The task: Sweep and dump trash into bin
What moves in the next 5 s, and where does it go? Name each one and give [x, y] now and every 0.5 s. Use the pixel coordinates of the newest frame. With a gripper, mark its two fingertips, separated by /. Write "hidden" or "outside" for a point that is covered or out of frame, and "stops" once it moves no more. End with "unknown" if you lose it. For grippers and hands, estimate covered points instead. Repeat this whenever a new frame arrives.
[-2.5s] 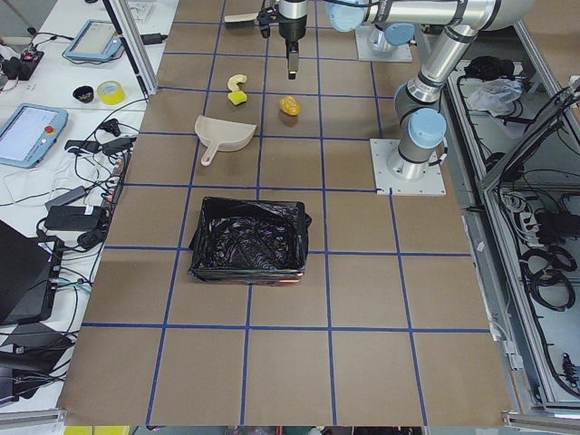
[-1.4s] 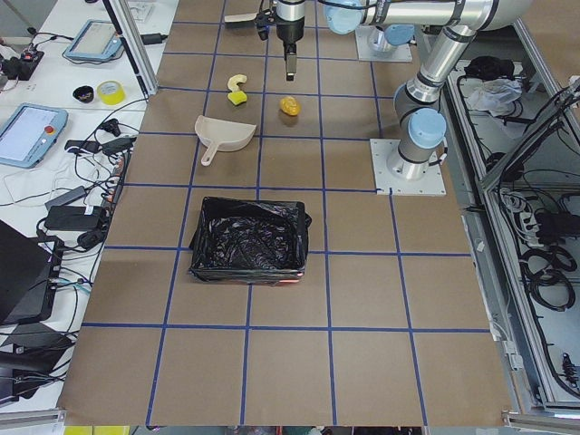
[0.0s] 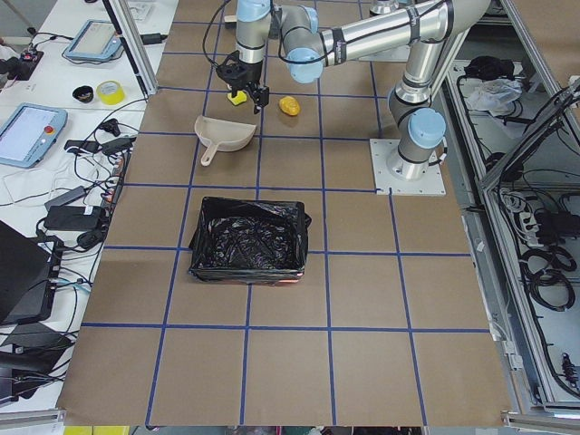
beige dustpan: [224, 136] [224, 136] [224, 136] [224, 136] [223, 135] [219, 134] [222, 132] [228, 130] [234, 128] stops
beige hand brush: [248, 19] [248, 19] [248, 19] [249, 21] [249, 21] [250, 18] [252, 28] [254, 44] [256, 61] [252, 75] [248, 89]
yellow and green sponge: [237, 98] [237, 98] [237, 98] hidden hidden hidden hidden hidden hidden hidden [235, 119]
robot's left gripper: [256, 113]/[235, 99] [235, 131]/[211, 123] [222, 148]/[197, 144] [220, 156]/[196, 152] [217, 155]/[201, 152] [211, 151]/[202, 149] [213, 146]/[204, 144] [219, 140]/[211, 138] stops
robot's right gripper: outside [272, 16]/[266, 8] [272, 18]/[266, 11] [270, 17]/[267, 14] [270, 17]/[268, 14] [271, 13]/[269, 10] [273, 20]/[272, 17] [276, 37]/[276, 33] [275, 61]/[276, 57] [267, 83]/[268, 80] [261, 98]/[262, 96]

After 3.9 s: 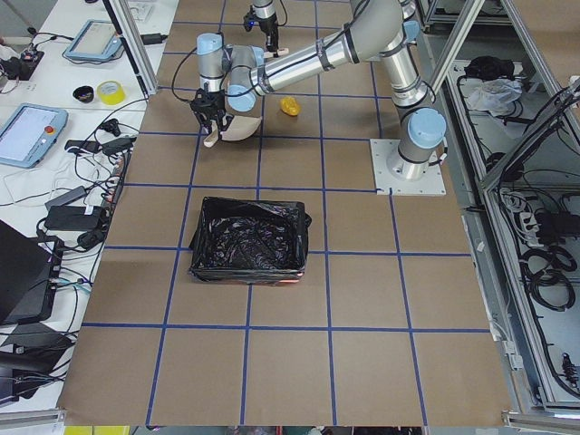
beige dustpan: [234, 128] [234, 128] [234, 128] [234, 128] [236, 128] [241, 129] [261, 133] [276, 136] stops
beige hand brush: [256, 59] [253, 73] [249, 88] [248, 91] [251, 81] [257, 73] [275, 73] [288, 76] [288, 92] [285, 105] [283, 113]
yellow and green sponge: hidden hidden hidden [235, 119] [236, 119] [241, 120] [260, 124] [274, 128] [277, 131] [276, 134] [275, 137]
orange bread roll: [290, 106] [290, 106] [290, 106] [290, 106] [290, 106] [290, 106] [290, 106] [290, 106] [290, 108] [287, 117] [283, 126]
robot's left gripper: [219, 140]/[211, 139] [219, 141]/[211, 139] [219, 141]/[210, 139] [219, 140]/[211, 139] [220, 140]/[211, 138] [224, 144]/[215, 142] [246, 149]/[237, 147] [271, 155]/[263, 153] [279, 155]/[270, 153] stops
robot's right gripper: [276, 58]/[277, 54] [268, 81]/[269, 77] [262, 97]/[263, 94] [257, 100]/[258, 98] [263, 84]/[265, 81] [280, 69]/[281, 64] [300, 71]/[303, 67] [320, 83]/[323, 79] [321, 100]/[324, 96] [311, 111]/[312, 108] [310, 113]/[310, 110]

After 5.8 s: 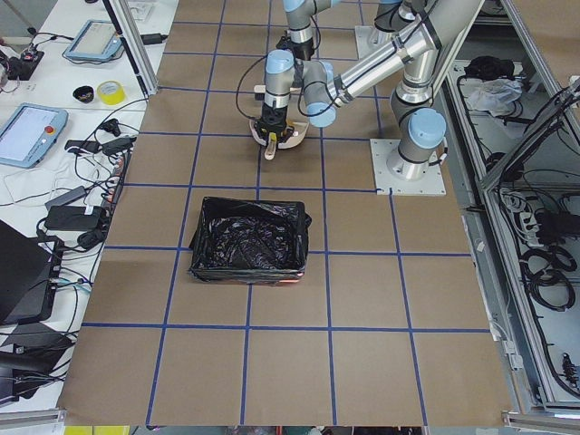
beige dustpan: [277, 134] [268, 112] [259, 129] [250, 155] [247, 196] [239, 222] [225, 234] [212, 246] [199, 225] [186, 203] [176, 186]
beige hand brush: [282, 92] [277, 40] [262, 18] [249, 4] [247, 9] [247, 12] [247, 15] stops
yellow and green sponge: [273, 136] [261, 112] hidden hidden hidden hidden hidden [248, 252] [251, 255] [254, 259] [256, 262]
curved pale yellow pastry: hidden hidden hidden hidden hidden hidden hidden [227, 224] [234, 224] [242, 224] [248, 225]
orange bread roll: [281, 125] [274, 101] [265, 117] [258, 143] [256, 183] [261, 211] [273, 227] [284, 242] [286, 244] stops
robot's left gripper: [276, 150]/[267, 149] [262, 128]/[253, 127] [254, 145]/[244, 144] [245, 184]/[234, 182] [245, 232]/[233, 230] [228, 270]/[215, 267] [202, 280]/[190, 274] [178, 259]/[169, 248] [172, 229]/[164, 217] [151, 193]/[147, 182] [144, 149]/[142, 140]
robot's right gripper: [310, 87]/[310, 83] [303, 41]/[303, 37] [289, 4]/[289, 0] outside [267, 10]/[267, 6] [268, 12]/[269, 9] [269, 15]/[269, 11] [268, 17]/[269, 14] [267, 18]/[267, 11] outside outside

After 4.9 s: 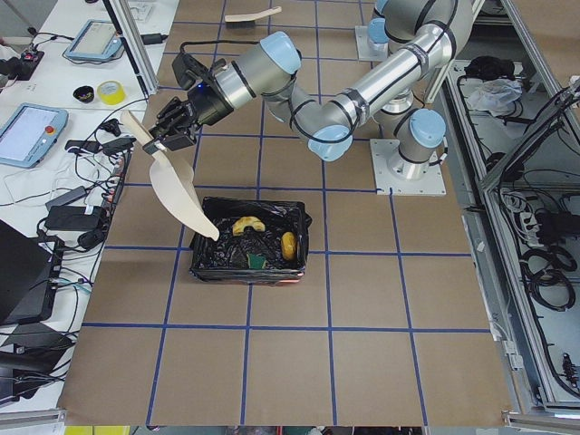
beige dustpan: [175, 185] [181, 191] [189, 188] [198, 165] [208, 141] [216, 122] [220, 121] [223, 119] [226, 118] [229, 124] [232, 129]
robot's left gripper: [144, 151]/[142, 142] [148, 162]/[145, 152] [161, 178]/[155, 167] [178, 158]/[169, 150] [192, 137]/[181, 131] [205, 132]/[195, 128] [211, 131]/[202, 129] [214, 133]/[205, 130] [216, 133]/[207, 130] [220, 138]/[212, 135] [222, 146]/[214, 143]

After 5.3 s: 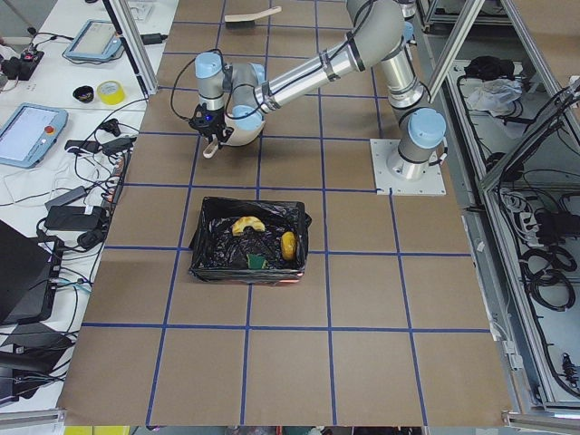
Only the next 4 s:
robot's left gripper: [220, 149]/[212, 146] [217, 149]/[209, 147] [218, 150]/[210, 148] [216, 150]/[206, 149] [215, 144]/[203, 141] [212, 126]/[199, 117] [212, 117]/[203, 103] [225, 119]/[215, 101] [234, 108]/[227, 89]

